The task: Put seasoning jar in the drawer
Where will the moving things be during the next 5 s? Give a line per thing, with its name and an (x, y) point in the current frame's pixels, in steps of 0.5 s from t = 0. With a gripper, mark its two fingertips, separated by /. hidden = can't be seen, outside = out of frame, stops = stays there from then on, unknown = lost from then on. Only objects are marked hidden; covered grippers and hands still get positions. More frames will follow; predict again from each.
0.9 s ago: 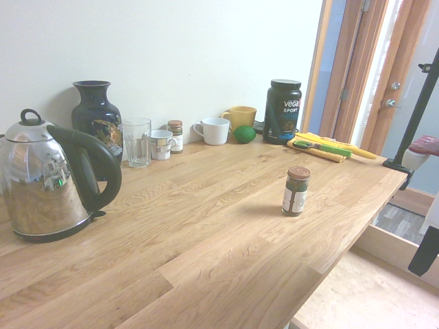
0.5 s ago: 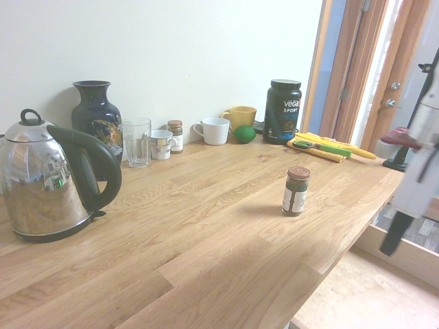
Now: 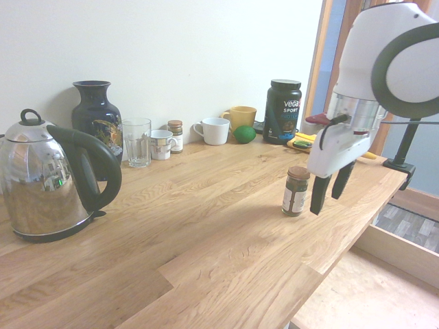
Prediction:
seasoning jar with green herbs and copper lid: (296, 191) (296, 191) (296, 191) (296, 191) (296, 192) (296, 192) (294, 189) (298, 184) (323, 189) (369, 216) (410, 251)
white robot gripper with black fingers: (315, 213)/(335, 198) (293, 208)/(315, 194) (285, 208)/(308, 193) (283, 213)/(305, 199) (285, 212)/(304, 200) (288, 211)/(304, 201) (287, 209)/(302, 199) (290, 205)/(306, 195) (315, 210)/(330, 200) (360, 238)/(373, 226) (403, 276)/(415, 260)

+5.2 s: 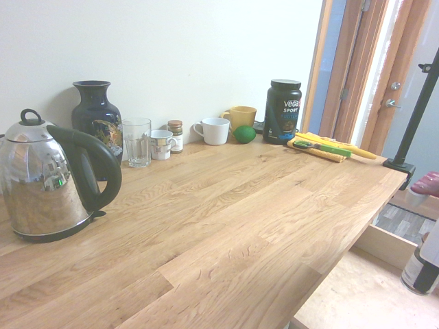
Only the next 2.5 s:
seasoning jar with green herbs and copper lid: (427, 265) (416, 284) (404, 296) (398, 304) stops
white robot gripper with black fingers: (420, 291)/(431, 273) (410, 308)/(419, 291) (397, 318)/(406, 302) (390, 325)/(399, 308) (389, 323)/(401, 305) (386, 319)/(405, 296)

